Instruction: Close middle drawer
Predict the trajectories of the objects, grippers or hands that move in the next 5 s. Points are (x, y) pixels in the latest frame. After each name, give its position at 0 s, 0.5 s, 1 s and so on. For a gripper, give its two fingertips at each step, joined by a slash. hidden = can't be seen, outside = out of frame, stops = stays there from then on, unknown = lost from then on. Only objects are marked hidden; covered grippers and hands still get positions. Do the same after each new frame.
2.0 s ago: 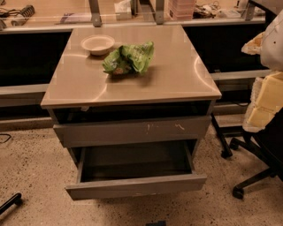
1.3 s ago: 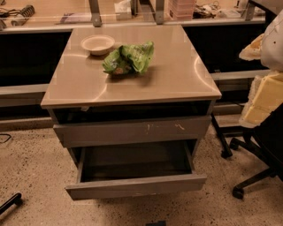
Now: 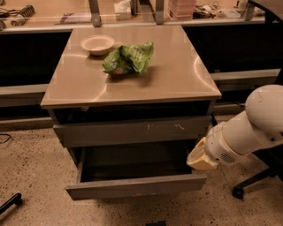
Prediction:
robot gripper: (188, 159)/(187, 163) (187, 165)/(186, 169) (182, 182)/(181, 185) (173, 197)/(173, 201) (168, 208)/(168, 212) (169, 210)/(169, 213) (169, 208)/(169, 212) (168, 204)/(168, 207) (168, 203)/(168, 207) (168, 199)/(168, 202) (168, 194)/(167, 197)

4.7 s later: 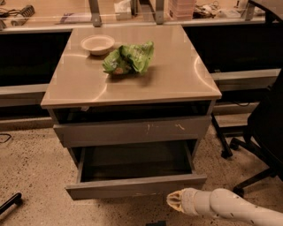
grey wooden drawer: (136, 168) (136, 168) (136, 166) (135, 161) (135, 156) (134, 151) (134, 147) stops
robot gripper: (168, 197)/(168, 200) (168, 192)/(167, 195) (168, 186)/(167, 189) (168, 180)/(167, 183) (168, 172)/(167, 175) (168, 166)/(167, 169) (167, 162)/(166, 165) (166, 162)/(165, 165) (165, 164)/(164, 167) (167, 173)/(167, 176) (169, 178)/(169, 181)

